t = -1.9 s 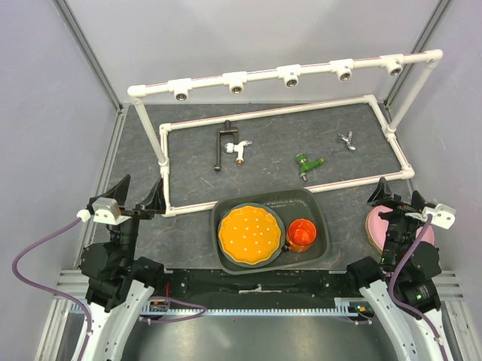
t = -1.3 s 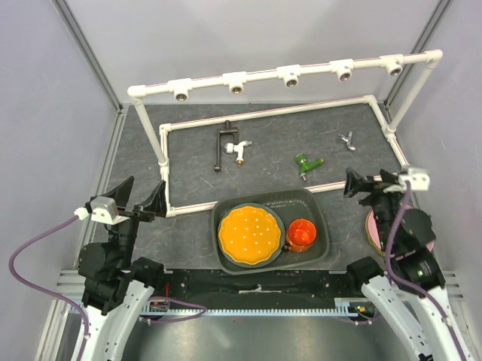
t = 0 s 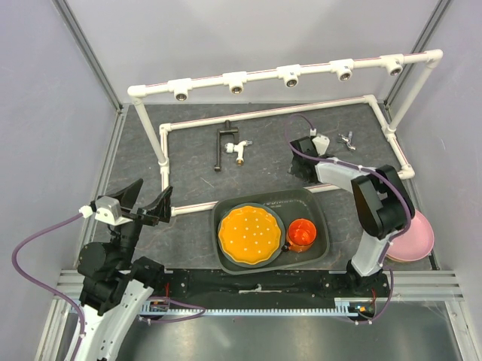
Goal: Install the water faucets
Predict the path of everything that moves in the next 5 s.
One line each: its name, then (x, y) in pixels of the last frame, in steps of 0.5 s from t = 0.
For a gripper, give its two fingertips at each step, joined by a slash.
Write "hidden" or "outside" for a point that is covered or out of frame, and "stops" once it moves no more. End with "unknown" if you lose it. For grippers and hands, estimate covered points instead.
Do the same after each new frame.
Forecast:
green faucet: hidden hidden hidden hidden (295, 144) (263, 164) (245, 177) (245, 177) (245, 178) (242, 178) (238, 177)
robot's left gripper: (142, 178)/(169, 184) (142, 178)/(169, 184) (143, 178)/(170, 184) (159, 174)/(185, 181) (188, 171)/(210, 174) (220, 171)/(237, 168) (231, 175)/(245, 172) (237, 181)/(247, 180) (239, 182)/(244, 181) (233, 180)/(238, 179) (231, 180)/(236, 178)
robot's right gripper: (296, 171)/(311, 176) (300, 168)/(309, 172) (302, 168)/(308, 170) (303, 161)/(310, 162) (294, 155)/(301, 154) (261, 176)/(266, 172) (246, 189)/(251, 183) (245, 188)/(251, 182) (245, 190)/(251, 184) (242, 201)/(259, 178) (239, 206)/(258, 184)

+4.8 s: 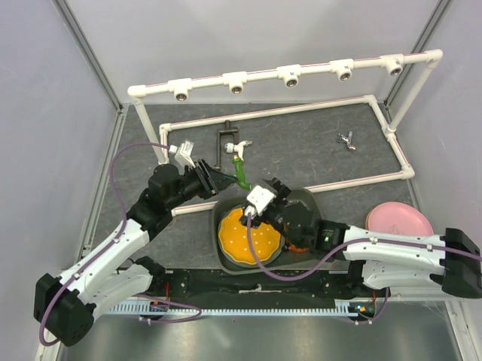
green faucet: (238, 176) (239, 178) (238, 180) (238, 181) (239, 180) (276, 157) (307, 140) (321, 137) (335, 128) (352, 111) (363, 97)
robot's left gripper: (231, 180)/(236, 178) (231, 181)/(236, 179) (233, 185)/(238, 183) (233, 187)/(238, 185) (232, 187)/(239, 183) (200, 140)/(221, 145) (176, 102)/(208, 113) (193, 83)/(215, 105) (200, 71)/(212, 86) (200, 74)/(207, 82) (200, 75)/(207, 83)
robot's right gripper: (242, 203)/(261, 180) (238, 198)/(256, 181) (237, 195)/(246, 184) (241, 189)/(245, 184) (244, 185)/(246, 182) (275, 168)/(282, 165) (304, 153)/(312, 152) (319, 149)/(326, 148) (332, 141)/(340, 141) (353, 117)/(360, 118) (355, 108)/(362, 109)

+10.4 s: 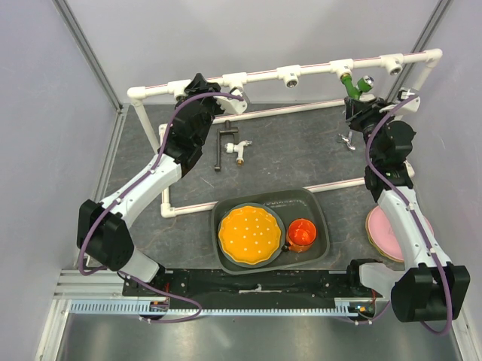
robot's right gripper: (349, 98)/(354, 100) (349, 95)/(351, 99) (350, 93)/(349, 97) (354, 87)/(349, 104) (359, 94)/(365, 112) (354, 97)/(391, 92) (351, 120)/(377, 99) (348, 115)/(365, 92) (358, 107)/(375, 88) (355, 103)/(364, 94) (354, 98)/(361, 94)

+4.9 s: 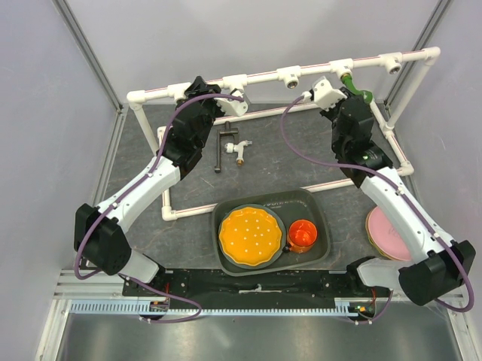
robot's right gripper: (353, 99)/(360, 95) (353, 96)/(361, 94) (354, 92)/(360, 95) (355, 89)/(354, 94) (367, 72)/(380, 88) (354, 92)/(392, 86) (347, 124)/(360, 100) (352, 113)/(360, 90) (357, 105)/(366, 90) (357, 100)/(367, 93) (351, 98)/(361, 99)

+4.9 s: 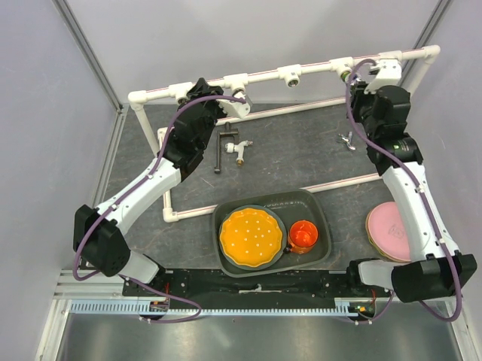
robot's right gripper: (352, 98)/(362, 98) (350, 96)/(353, 100) (356, 89)/(370, 104) (365, 81)/(383, 94) (361, 80)/(368, 88) (362, 82)/(360, 90) (368, 75)/(376, 92) (343, 104)/(379, 93) (351, 123)/(370, 101) (354, 106)/(366, 93) (354, 100)/(360, 96)

